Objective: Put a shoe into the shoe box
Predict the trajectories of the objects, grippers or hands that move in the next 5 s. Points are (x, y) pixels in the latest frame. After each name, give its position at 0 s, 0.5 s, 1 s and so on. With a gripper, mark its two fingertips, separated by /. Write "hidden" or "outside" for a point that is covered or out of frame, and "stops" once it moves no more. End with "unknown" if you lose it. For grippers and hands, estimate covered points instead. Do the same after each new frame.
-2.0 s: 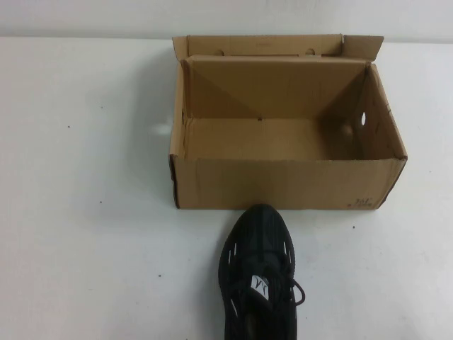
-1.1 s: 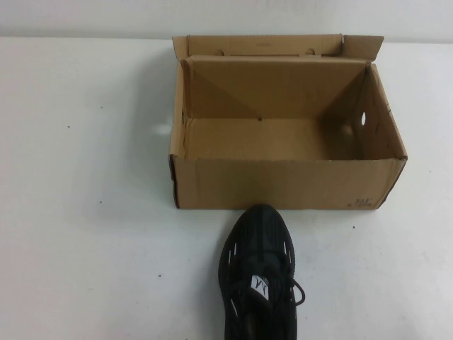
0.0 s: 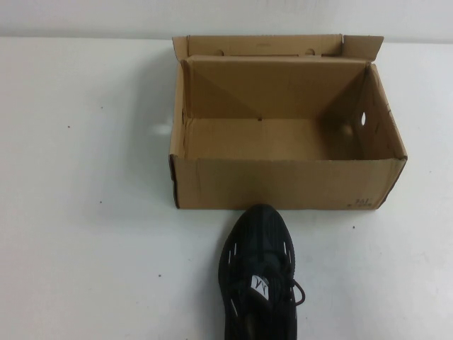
black sneaker: (258, 280) (258, 280) (258, 280) (258, 280) (258, 280) (258, 280) (258, 280) (258, 280) (258, 280) (254, 283) (219, 288)
robot's right gripper: outside outside outside outside outside (316, 272)/(320, 267) (261, 272)/(278, 240) (241, 306)/(254, 268) (247, 285)/(256, 258) (251, 279)/(252, 275) (217, 271)/(218, 269)

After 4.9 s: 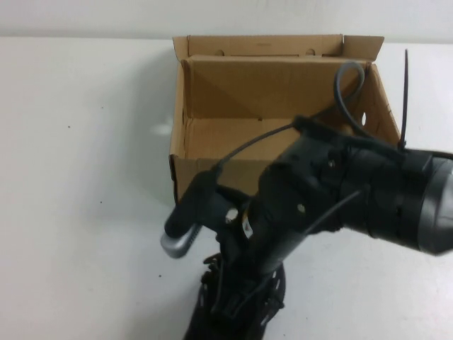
black sneaker: (238, 294) (142, 262) (157, 221) (152, 220) (147, 219) (148, 211) (147, 217) (149, 242) (174, 228) (179, 214) (184, 201)
robot's left gripper: outside (22, 254)/(42, 273) (43, 243)/(87, 308) (81, 196)/(114, 255) (114, 190)/(140, 244) (107, 201)/(111, 205) (109, 200)/(113, 205) (118, 214)/(120, 219) (133, 205)/(135, 211) (123, 174)/(125, 179) (126, 167)/(128, 172)
robot's right gripper: (229, 280)/(231, 277) (163, 215)/(165, 213) (177, 164)/(179, 163) (204, 137)/(207, 136) (185, 159)/(188, 158) (171, 163)/(173, 162) (147, 163)/(165, 153) (113, 149)/(144, 101) (235, 125)/(242, 64) (246, 179)/(248, 137) (243, 178)/(247, 133)

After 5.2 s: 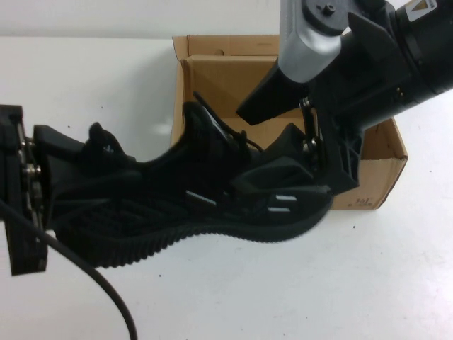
black sneaker: (185, 195) (207, 210) (222, 205) (266, 190) (296, 118) (275, 112) (274, 121) (275, 118) (270, 124) stops
robot's left gripper: (137, 172)/(139, 177) (153, 178)/(154, 183) (151, 167)/(154, 176) (101, 89)/(136, 104) (101, 136)/(101, 136) (104, 158)/(104, 158) (104, 160)/(104, 160) (106, 169)/(106, 169) (78, 211)/(78, 211) outside outside
robot's right gripper: (238, 177)/(244, 122) (222, 189)/(229, 144) (226, 167)/(227, 163) (269, 164)/(270, 161) (286, 75)/(288, 73) (263, 90)/(264, 89) (258, 92)/(259, 90) (266, 96)/(268, 94) (263, 82)/(277, 69) outside outside

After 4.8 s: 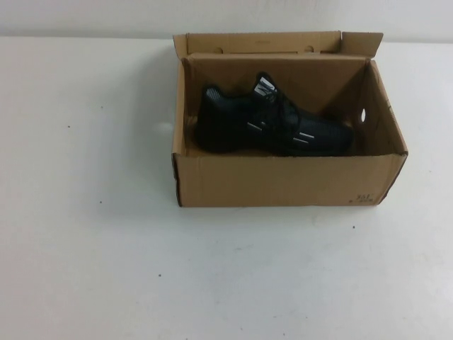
robot's right gripper: outside outside outside outside (430, 321)/(431, 321) (429, 328)/(429, 327) (429, 328)/(429, 328) (428, 333)/(428, 332) (428, 333)/(429, 332) outside outside

